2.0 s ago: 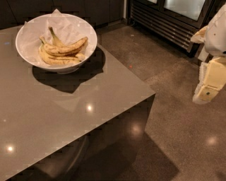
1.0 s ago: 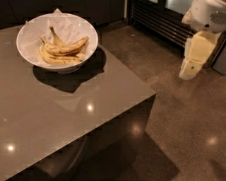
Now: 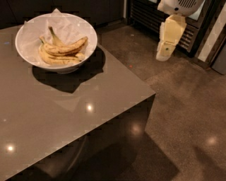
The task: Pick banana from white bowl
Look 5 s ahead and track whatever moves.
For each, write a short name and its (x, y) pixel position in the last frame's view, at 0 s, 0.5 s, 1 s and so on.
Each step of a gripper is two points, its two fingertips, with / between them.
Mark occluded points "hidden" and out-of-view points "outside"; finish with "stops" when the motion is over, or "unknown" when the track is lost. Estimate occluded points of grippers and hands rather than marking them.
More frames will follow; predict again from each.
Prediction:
robot gripper: (162, 59)/(160, 55) (149, 52)/(148, 48) (139, 48)/(138, 44) (132, 45)/(131, 41) (115, 38)/(114, 34) (110, 35)/(109, 32) (105, 37)/(104, 33) (96, 38)/(94, 34) (87, 38)/(85, 35) (81, 39)/(80, 35) (75, 41)/(74, 37)

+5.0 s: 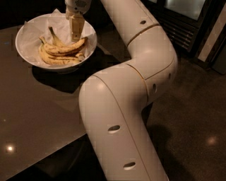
robot gripper: (75, 41)/(74, 37) (69, 42)/(68, 38) (65, 44)/(64, 40) (61, 47)/(61, 42) (59, 51)/(59, 44) (61, 53)/(61, 45) (64, 54)/(64, 46) (67, 55)/(67, 46) (71, 53)/(70, 47) (70, 53)/(69, 47) (69, 51)/(68, 45)

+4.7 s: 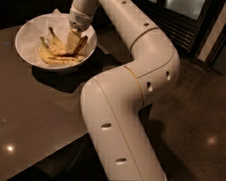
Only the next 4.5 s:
spotted yellow banana: (68, 49) (69, 46) (70, 44) (70, 41) (69, 37) (66, 35) (64, 36) (63, 39) (62, 43) (61, 48)
robot gripper: (69, 53)/(68, 47) (70, 50)/(68, 44) (70, 47)/(69, 41) (70, 44)/(68, 38) (68, 40)/(67, 35) (65, 38)/(64, 33) (63, 39)/(62, 34) (61, 42)/(61, 36) (59, 46)/(58, 41) (57, 51)/(56, 45)

